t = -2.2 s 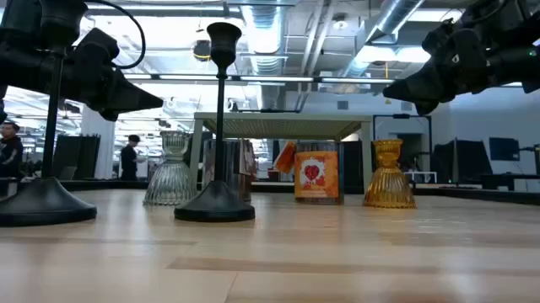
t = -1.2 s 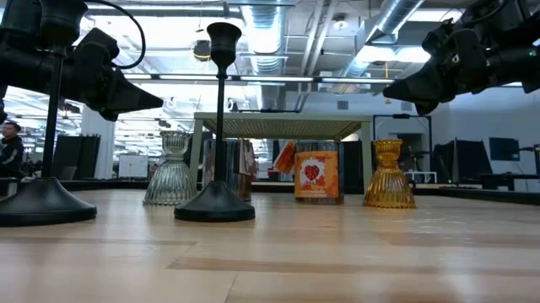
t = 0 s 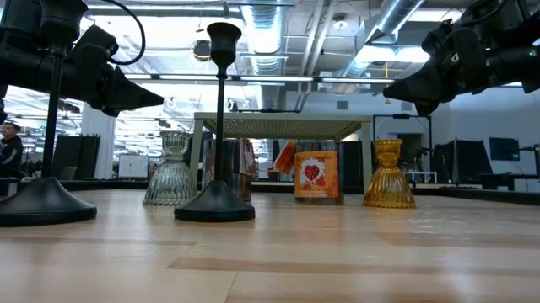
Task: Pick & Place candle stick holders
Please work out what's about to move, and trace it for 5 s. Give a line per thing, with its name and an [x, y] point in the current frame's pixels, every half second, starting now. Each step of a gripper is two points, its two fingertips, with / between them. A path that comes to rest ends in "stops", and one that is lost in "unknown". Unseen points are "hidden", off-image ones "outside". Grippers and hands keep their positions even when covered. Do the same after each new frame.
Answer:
robot's right gripper: [382, 93]/[382, 93] [382, 93]/[382, 93] [382, 93]/[382, 93] [382, 94]/[382, 94] [382, 93]/[382, 93] [369, 68]/[369, 68] [334, 88]/[334, 88] [330, 85]/[330, 85] [335, 107]/[335, 107] [342, 128]/[347, 131] [333, 132]/[344, 138]

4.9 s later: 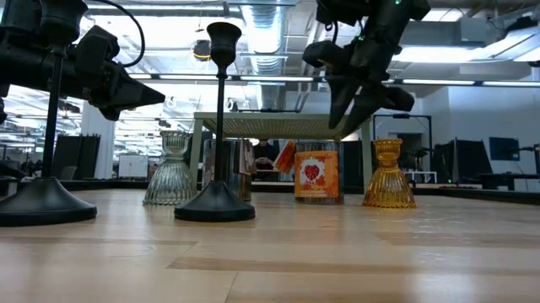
glass candle jar with orange label: [319, 173] [319, 173] [309, 172] [316, 170] [313, 115] [312, 62] [320, 70] [321, 102] [321, 105] stops
robot's right gripper: [331, 130]/[343, 136] [335, 138]/[344, 141] [326, 152]/[333, 155] [333, 150]/[333, 150] [324, 96]/[324, 96] [327, 47]/[327, 47] [333, 60]/[333, 60] [328, 95]/[328, 95] stops

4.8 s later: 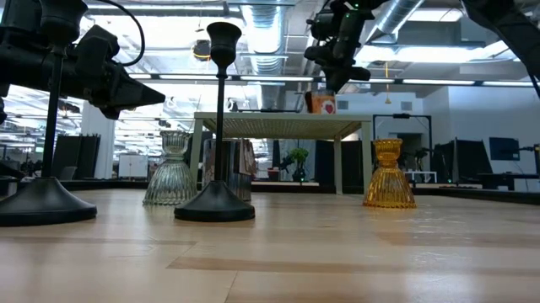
robot's right gripper: [328, 99]/[328, 99] [326, 98]/[329, 99] [324, 85]/[327, 86] [333, 42]/[335, 45] [329, 8]/[329, 12] [360, 38]/[360, 38] [386, 81]/[386, 81] [405, 115]/[405, 115] [396, 136]/[395, 136] [394, 131]/[390, 132] [396, 149]/[391, 148]

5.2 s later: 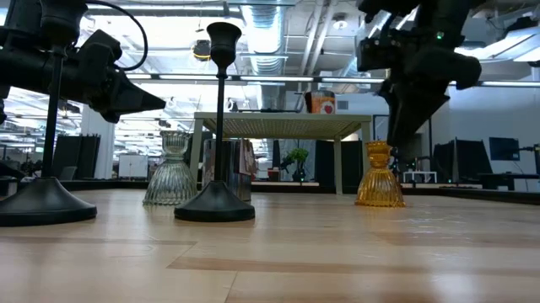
amber glass candlestick holder: [380, 175] [380, 175] [384, 175] [386, 175] [386, 175] [385, 175] [388, 172] [382, 143] [352, 102] [324, 77] [297, 81]
robot's right gripper: [394, 146]/[389, 146] [378, 134]/[374, 133] [385, 148]/[381, 147] [384, 149]/[381, 148] [383, 149]/[382, 148] [383, 148]/[382, 148] [387, 146]/[387, 146] [381, 111]/[381, 111] [357, 63]/[357, 63] [332, 45]/[332, 45] [305, 52]/[305, 52]

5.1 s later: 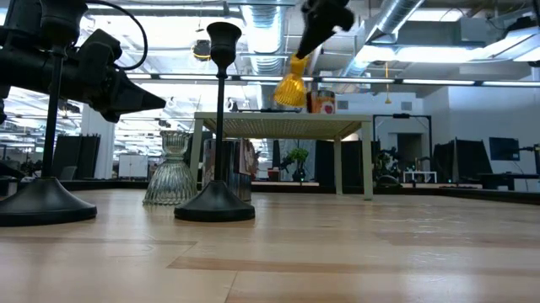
amber glass candlestick holder: [292, 82] [276, 85] [277, 90] [279, 95] [279, 99] [282, 102] stops
robot's right gripper: [298, 58]/[298, 58] [280, 65]/[280, 65] [282, 79]/[282, 79] [281, 79]/[281, 79] [282, 80]/[282, 80] [284, 83]/[284, 83] [286, 86]/[286, 86] [282, 93]/[282, 93] [279, 93]/[279, 92] [282, 94]/[282, 91] [279, 70]/[278, 67]

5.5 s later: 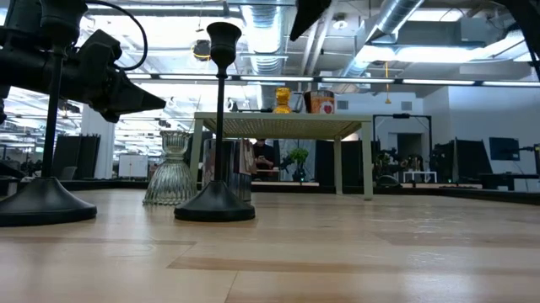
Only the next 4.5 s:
robot's left gripper: [163, 105]/[163, 105] [163, 105]/[163, 105] [163, 106]/[163, 105] [162, 114]/[162, 114] [163, 114]/[163, 114] [164, 112]/[164, 112] [164, 103]/[164, 103] [167, 81]/[167, 81] [163, 74]/[162, 73] [170, 78]/[170, 77]
robot's right gripper: [292, 40]/[292, 41] [304, 19]/[304, 21] [312, 22]/[311, 25] outside outside/[363, 1] [360, 56]/[360, 60] [353, 98]/[353, 101] [331, 112]/[331, 116] [348, 92]/[347, 96] [382, 55]/[378, 61]

